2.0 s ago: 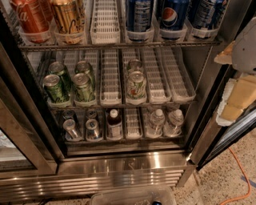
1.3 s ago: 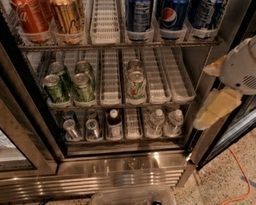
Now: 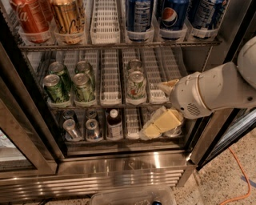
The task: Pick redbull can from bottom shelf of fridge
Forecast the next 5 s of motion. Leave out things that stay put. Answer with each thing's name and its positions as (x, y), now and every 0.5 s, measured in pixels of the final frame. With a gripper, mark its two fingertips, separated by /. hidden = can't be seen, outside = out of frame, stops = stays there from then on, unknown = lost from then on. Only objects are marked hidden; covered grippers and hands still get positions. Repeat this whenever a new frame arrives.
robot gripper: (158, 85)/(142, 137) (160, 109)/(137, 159) (163, 133)/(132, 182) (145, 156)/(111, 200) (118, 162)/(86, 203) (118, 164)/(86, 203) (116, 164)/(83, 203) (110, 163)/(77, 198) (104, 159)/(72, 194) (96, 155)/(63, 191) (88, 151)/(53, 188)

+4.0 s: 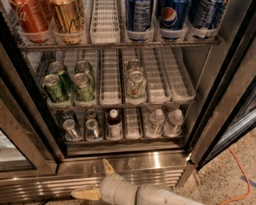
robot gripper: (104, 159)/(72, 194) (96, 155)/(63, 191) (88, 151)/(53, 188) (84, 147)/(48, 183) (86, 145)/(48, 176) (89, 144)/(51, 174) (89, 143)/(51, 171) (86, 140)/(52, 164) (83, 137)/(55, 156) (84, 134)/(57, 152) (80, 134)/(63, 145)

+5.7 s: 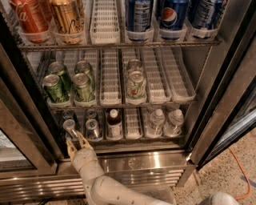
silver Red Bull can: (72, 129) (72, 129) (72, 129) (72, 129) (71, 129) (71, 129) (70, 129) (68, 130) (67, 131) (67, 130) (69, 133)
blue and silver Red Bull can: (72, 120) (72, 120) (72, 120) (72, 120) (72, 120) (72, 120) (72, 120) (72, 120) (71, 121) (71, 122) (70, 126)
robot gripper: (78, 132)/(68, 139) (80, 130)/(68, 138) (80, 128)/(68, 135) (80, 127)/(67, 134) (79, 125)/(65, 133) (78, 124)/(64, 132) (77, 124)/(63, 132) (76, 124)/(60, 133) (74, 124)/(58, 134) (75, 124)/(59, 134) (76, 125)/(61, 137)

